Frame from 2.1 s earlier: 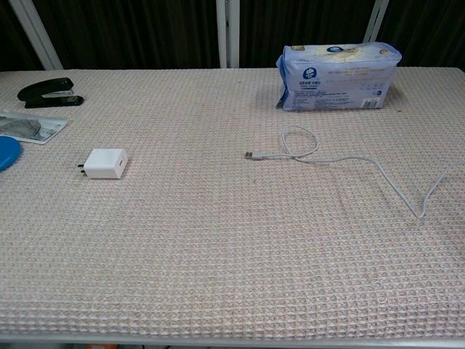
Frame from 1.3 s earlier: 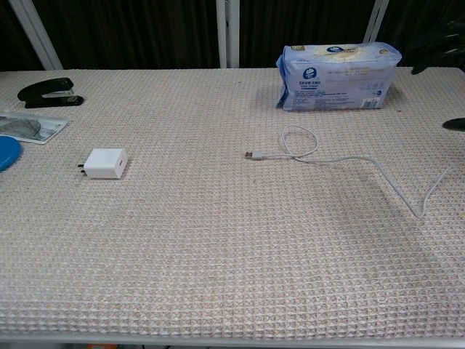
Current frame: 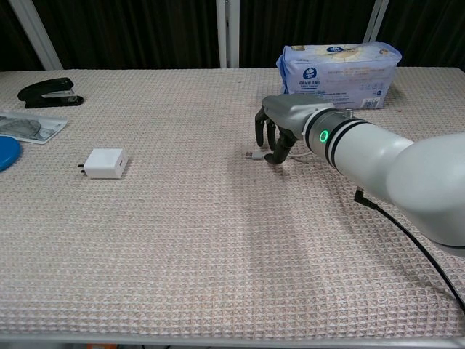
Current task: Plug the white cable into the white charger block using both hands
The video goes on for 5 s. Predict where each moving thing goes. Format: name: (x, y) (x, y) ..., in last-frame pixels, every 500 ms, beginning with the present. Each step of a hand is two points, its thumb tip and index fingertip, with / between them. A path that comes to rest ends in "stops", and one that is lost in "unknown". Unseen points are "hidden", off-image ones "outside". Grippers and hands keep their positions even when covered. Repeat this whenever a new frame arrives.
white charger block: (105, 164) (105, 164) (105, 164) (105, 164) (105, 164) (105, 164) (105, 164) (106, 163) (110, 160) (125, 140) (146, 112)
white USB cable: (350, 158) (350, 158) (350, 158) (349, 158) (348, 159) (350, 155) (353, 149) (355, 150) (356, 152) (348, 159) (325, 168)
left robot hand: outside outside outside outside outside outside (83, 171)/(109, 130) (95, 173)/(112, 148) (100, 172)/(113, 147) (116, 152)/(126, 128) (138, 126)/(147, 99)
right robot hand: (266, 157)/(260, 145) (263, 160)/(259, 150) (261, 161)/(258, 152) (258, 158)/(255, 148) (259, 141)/(255, 131) (270, 115)/(265, 105) (285, 92)/(280, 82) (291, 95)/(286, 85) (294, 98)/(289, 89) (284, 106)/(279, 96) (243, 113)/(239, 104)

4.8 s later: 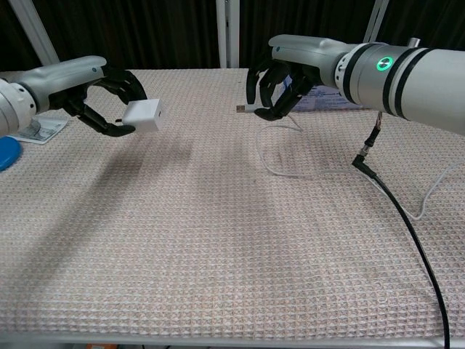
white charger block: (142, 116) (155, 106) (157, 106) (158, 106) (160, 107) (161, 107) (162, 108) (162, 108) (160, 109) (158, 109) (147, 116)
white USB cable: (331, 168) (311, 168) (303, 168) (298, 167) (297, 167) (296, 167) (296, 167) (296, 167) (295, 167) stops
left robot hand: (134, 129)/(143, 103) (145, 119)/(155, 93) (147, 118)/(157, 92) (148, 118)/(159, 92) (150, 119)/(160, 93) (152, 119)/(162, 93) (153, 119)/(163, 93) (153, 119)/(163, 93) (153, 121)/(163, 95) (152, 121)/(162, 96) (139, 125)/(150, 100)
right robot hand: (256, 112)/(251, 103) (218, 116)/(214, 107) (207, 112)/(203, 103) (197, 108)/(194, 99) (194, 109)/(192, 100) (192, 110)/(189, 102) (192, 112)/(189, 103) (190, 113)/(187, 104) (187, 114)/(184, 104) (187, 122)/(181, 101) (213, 125)/(199, 63)

